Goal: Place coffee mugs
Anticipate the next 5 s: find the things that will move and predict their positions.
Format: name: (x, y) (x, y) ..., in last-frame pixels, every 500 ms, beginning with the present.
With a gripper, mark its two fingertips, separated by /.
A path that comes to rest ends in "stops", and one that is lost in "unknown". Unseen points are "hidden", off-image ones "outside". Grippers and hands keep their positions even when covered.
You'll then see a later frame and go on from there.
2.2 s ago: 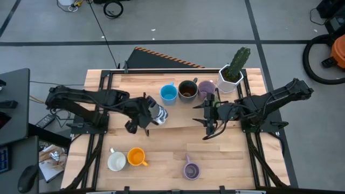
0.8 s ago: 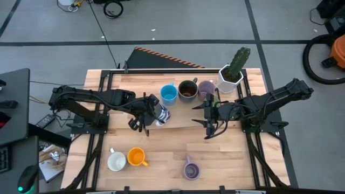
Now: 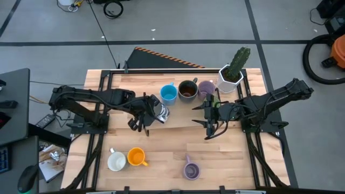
white mug with blue pattern: (161, 112) (162, 113) (163, 113) (172, 116) (179, 117) (180, 116) stops
robot's left gripper: (155, 116)/(154, 117) (153, 117)/(152, 118) (156, 118)/(155, 119) (164, 120)/(163, 121) (173, 121)/(172, 122) (173, 119)/(172, 120) (170, 120)/(169, 121) (172, 118)/(170, 120) (177, 116)/(173, 120) (178, 114)/(173, 119) (173, 109)/(170, 116)
robot's right gripper: (192, 120)/(192, 109) (192, 120)/(192, 109) (192, 120)/(193, 109) (194, 122)/(194, 111) (200, 120)/(199, 109) (201, 122)/(200, 111) (201, 122)/(200, 111) (201, 122)/(200, 111) (202, 124)/(200, 113) (200, 127)/(199, 116) (199, 127)/(198, 116)

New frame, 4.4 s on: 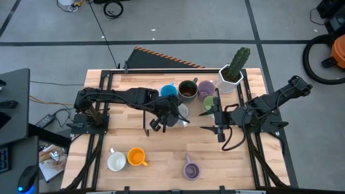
robot's left gripper: (178, 115)/(174, 120) (176, 108)/(173, 115) (161, 111)/(159, 115) (143, 113)/(142, 117) (138, 115)/(137, 119) (138, 115)/(138, 119) (139, 116)/(138, 121) (139, 117)/(138, 121) (139, 116)/(139, 120) stops
robot's right gripper: (200, 127)/(199, 116) (200, 127)/(199, 115) (196, 127)/(196, 116) (190, 125)/(190, 114) (185, 120)/(185, 111) (177, 120)/(177, 110) (172, 119)/(173, 110) (172, 122)/(173, 113) (174, 120)/(174, 111) (173, 119)/(173, 108) (176, 119)/(177, 108)

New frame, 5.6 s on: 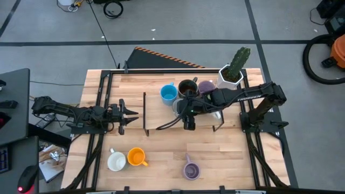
robot's right gripper: (179, 117)/(180, 107) (181, 116)/(182, 106) (182, 117)/(182, 110) (183, 115)/(184, 110) (184, 115)/(185, 109) (187, 118)/(191, 111) (189, 117)/(194, 112) (185, 118)/(190, 114) (186, 119)/(190, 116) stops

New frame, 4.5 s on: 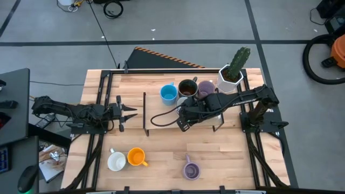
white mug with blue pattern: (185, 107) (187, 108) (190, 108) (191, 108) (191, 108) (192, 108) (193, 108) (193, 107) hidden hidden hidden
robot's left gripper: (138, 110)/(138, 114) (138, 110)/(138, 114) (138, 110)/(138, 114) (138, 110)/(138, 114) (138, 110)/(138, 114) (138, 110)/(138, 114) (138, 110)/(138, 114) (138, 110)/(138, 114) (138, 110)/(138, 114) (138, 111)/(138, 115) (138, 117)/(138, 121)
robot's right gripper: (187, 120)/(190, 118) (189, 120)/(191, 118) (194, 120)/(197, 119) (194, 121)/(197, 119) (191, 123)/(197, 120) (191, 117)/(197, 113) (182, 116)/(185, 109) (184, 114)/(187, 108) (185, 111)/(188, 105) (180, 103)/(183, 96) (186, 106)/(188, 99)

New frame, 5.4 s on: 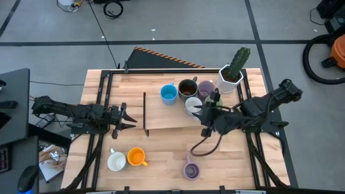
robot's left gripper: (137, 122)/(136, 126) (137, 122)/(136, 126) (138, 116)/(137, 120) (137, 118)/(137, 122) (136, 127)/(136, 131) (132, 135)/(132, 139) (135, 150)/(136, 153) (131, 159)/(133, 162) (139, 156)/(141, 158) (140, 154)/(146, 156) (143, 157)/(148, 159)
robot's right gripper: (193, 113)/(194, 107) (200, 108)/(202, 103) (197, 112)/(198, 107) (195, 117)/(195, 112) (194, 118)/(195, 113) (197, 105)/(198, 99) (199, 104)/(200, 99) (199, 109)/(200, 103) (199, 109)/(200, 104) stops

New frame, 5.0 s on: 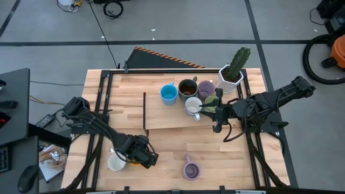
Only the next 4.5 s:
yellow mug: (137, 157) (138, 156) (142, 155) (146, 157) (153, 158) (165, 140) (168, 127) (171, 114) (171, 113) (173, 112)
robot's left gripper: (143, 157)/(148, 159) (144, 155)/(149, 157) (152, 157)/(153, 157) (153, 160)/(154, 161) (158, 162)/(159, 162) (167, 142)/(168, 143) (173, 123)/(174, 124) (175, 122)/(176, 123) (175, 121)/(176, 122) (178, 119)/(179, 121)
robot's right gripper: (199, 112)/(199, 106) (199, 113)/(199, 107) (199, 113)/(199, 107) (199, 113)/(199, 108) (199, 113)/(199, 107) (207, 107)/(207, 101) (210, 109)/(210, 103) stops

